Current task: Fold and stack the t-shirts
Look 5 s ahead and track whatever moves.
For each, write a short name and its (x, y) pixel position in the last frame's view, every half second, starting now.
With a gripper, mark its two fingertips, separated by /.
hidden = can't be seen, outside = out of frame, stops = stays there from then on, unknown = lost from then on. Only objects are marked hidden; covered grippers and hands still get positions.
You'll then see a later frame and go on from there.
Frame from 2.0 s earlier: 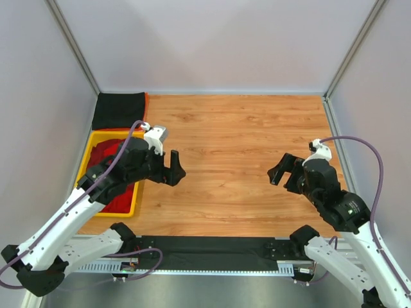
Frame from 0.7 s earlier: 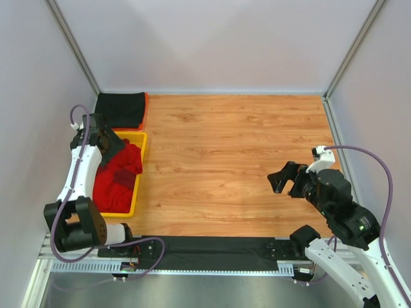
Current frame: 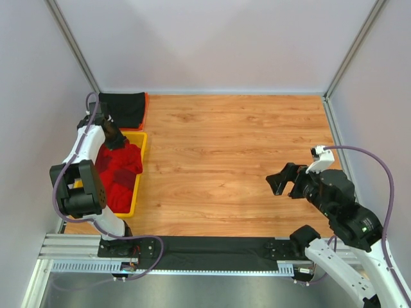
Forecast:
bright red t-shirt: (116, 178) (116, 178) (122, 171) (157, 144) (193, 117) (225, 173) (229, 182) (222, 170) (202, 148) (212, 179) (241, 184)
robot's left gripper: (124, 147)/(124, 147) (122, 147)/(128, 143) (115, 139)/(115, 139) (93, 96)/(93, 96) (182, 84)/(182, 84) (196, 180)/(209, 180) (188, 175)/(198, 173) (199, 172)/(199, 172) (175, 124)/(175, 124) (194, 168)/(194, 168) (189, 173)/(197, 175)
robot's right gripper: (267, 177)/(289, 176) (268, 178)/(289, 176) (269, 177)/(290, 176) (271, 178)/(291, 177) (276, 176)/(297, 177) (265, 173)/(285, 178) (241, 160)/(254, 163) (244, 167)/(244, 167) (279, 120)/(279, 120) (287, 155)/(287, 155) (307, 157)/(307, 157)

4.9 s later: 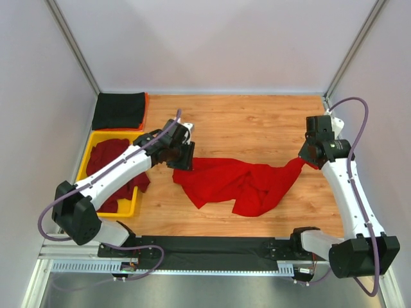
bright red t-shirt: (241, 184) (241, 184) (241, 184) (241, 184) (240, 184) (240, 184) (230, 181) stops
robot's left gripper: (185, 168)/(192, 169) (201, 189)/(209, 194) (206, 192)/(214, 197) (207, 194)/(215, 200) (226, 191)/(233, 198) (231, 192)/(231, 192) (200, 156)/(200, 156) (199, 145)/(204, 147) (222, 181)/(224, 185) (205, 181)/(208, 184) (185, 169)/(189, 171)
robot's right gripper: (308, 157)/(308, 157) (295, 158)/(305, 164) (271, 190)/(279, 196) (271, 189)/(280, 195) (272, 187)/(280, 192) (272, 186)/(279, 191) (273, 183)/(280, 188) (271, 182)/(277, 187) stops

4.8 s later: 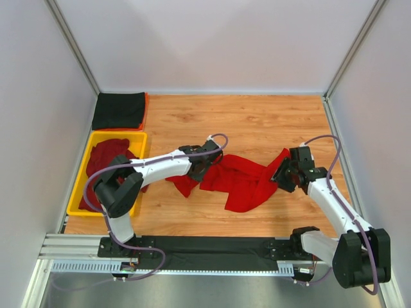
bright red t-shirt: (230, 178) (229, 177) (227, 177) (227, 176) (227, 176) (227, 176) (227, 176) (226, 177) (225, 178) (226, 176) (229, 162)
robot's left gripper: (191, 174)/(195, 176) (186, 168)/(190, 170) (195, 185)/(199, 187) (200, 186)/(204, 188) (199, 186)/(203, 188) (192, 181)/(197, 183) (194, 182)/(198, 183) (197, 179)/(197, 179) (191, 166)/(191, 166) (182, 162)/(182, 162) (163, 146)/(163, 146)
robot's right gripper: (270, 180)/(277, 185) (270, 180)/(277, 185) (270, 180)/(277, 184) (270, 180)/(278, 184) (270, 179)/(278, 184) (272, 181)/(280, 185) (273, 182)/(282, 187) (278, 172)/(286, 177) (281, 157)/(291, 163) (281, 158)/(285, 159) (299, 122)/(299, 122)

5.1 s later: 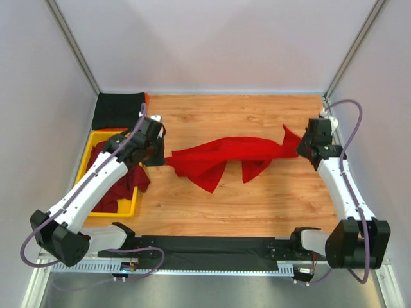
bright red t-shirt: (230, 157) (227, 167) (227, 167) (227, 157) (229, 147) (231, 161) (237, 167) stops
robot's left gripper: (163, 161)/(163, 161) (170, 172)/(170, 172) (171, 172)/(171, 172) (172, 168)/(172, 168) (150, 124)/(150, 124) (155, 166)/(155, 166) (158, 162)/(158, 162) (162, 166)/(162, 166) stops
robot's right gripper: (301, 149)/(303, 150) (293, 162)/(301, 168) (286, 169)/(292, 175) (291, 168)/(291, 168) (328, 122)/(328, 122) (308, 171)/(308, 171) (302, 174)/(307, 182) (295, 193)/(298, 199) (293, 197)/(296, 202) (296, 198)/(299, 205) (298, 198)/(298, 198)

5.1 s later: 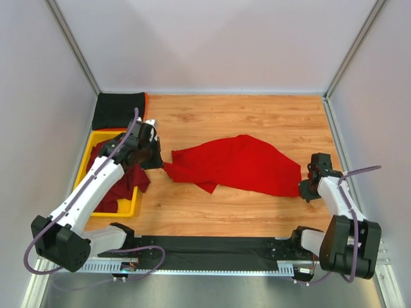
bright red t-shirt: (238, 166) (236, 166) (234, 167) (229, 163) (212, 148) (203, 206) (242, 187) (236, 153) (235, 149) (235, 151) (235, 154)
robot's left gripper: (163, 165)/(163, 165) (135, 109)/(135, 109) (109, 114)/(109, 114) (133, 75)/(133, 75) (60, 124)/(60, 124) (47, 114)/(47, 114) (178, 90)/(178, 90) (183, 92)/(183, 92) (176, 100)/(176, 100) (172, 111)/(172, 111) (176, 142)/(176, 142)
robot's right gripper: (302, 194)/(302, 194) (352, 116)/(352, 116) (367, 130)/(367, 130) (345, 90)/(345, 90) (380, 138)/(380, 138) (396, 147)/(396, 147) (322, 120)/(322, 120) (296, 115)/(296, 115) (302, 92)/(302, 92) (300, 108)/(300, 108) (298, 115)/(298, 115)

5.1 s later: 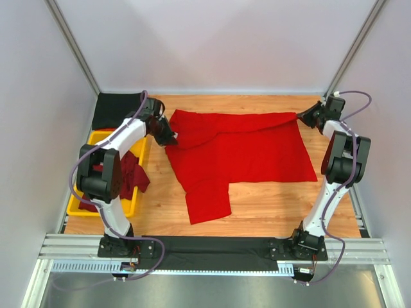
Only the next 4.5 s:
robot's left gripper: (177, 143)/(177, 143) (177, 135)/(177, 135) (180, 155)/(180, 155) (185, 164)/(189, 162) (178, 160)/(184, 158) (164, 145)/(170, 142) (168, 137)/(173, 134) (170, 136)/(174, 134) (169, 133)/(173, 131) (169, 132)/(171, 131)
robot's right gripper: (299, 115)/(299, 115) (299, 116)/(299, 116) (302, 119)/(302, 119) (300, 128)/(302, 131) (298, 144)/(300, 145) (301, 166)/(302, 167) (264, 143)/(270, 146) (196, 159)/(205, 160) (192, 159)/(200, 161) (192, 159)/(199, 160)

